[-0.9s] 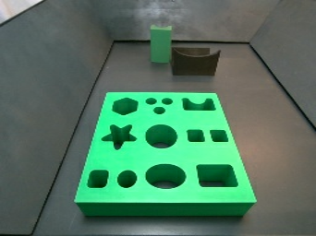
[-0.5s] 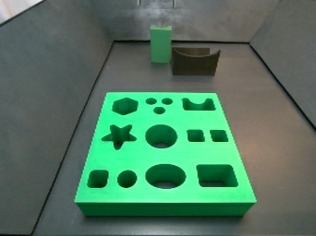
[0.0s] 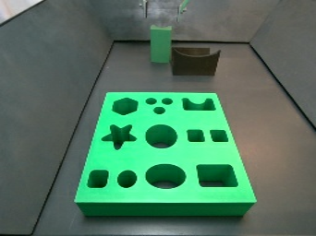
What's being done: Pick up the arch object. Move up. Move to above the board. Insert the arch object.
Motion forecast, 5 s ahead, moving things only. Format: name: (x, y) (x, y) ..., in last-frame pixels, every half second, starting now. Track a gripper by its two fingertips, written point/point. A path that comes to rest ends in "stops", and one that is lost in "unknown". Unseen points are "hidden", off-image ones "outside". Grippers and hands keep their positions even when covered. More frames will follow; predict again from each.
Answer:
green arch block: (161, 44) (161, 44) (158, 44) (155, 43) (154, 37) (154, 31) (151, 18) (145, 4) hidden hidden hidden
gripper: (177, 22)/(149, 19) (172, 32)/(145, 29) (169, 41)/(143, 38) (162, 40)/(150, 39) (162, 40)/(150, 39) (162, 35)/(150, 34) (159, 15)/(147, 13) outside outside outside outside

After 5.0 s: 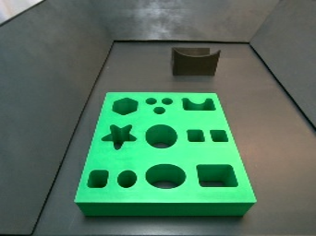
green arch block: hidden hidden hidden hidden (188, 4) (198, 31) (200, 44) (202, 57) (205, 70) (206, 78) (203, 82)
gripper: outside outside outside outside outside (213, 18)/(187, 18) (214, 42)/(189, 41) (214, 53)/(190, 51) (220, 68)/(198, 67) (218, 76)/(197, 74) (216, 77)/(196, 75)

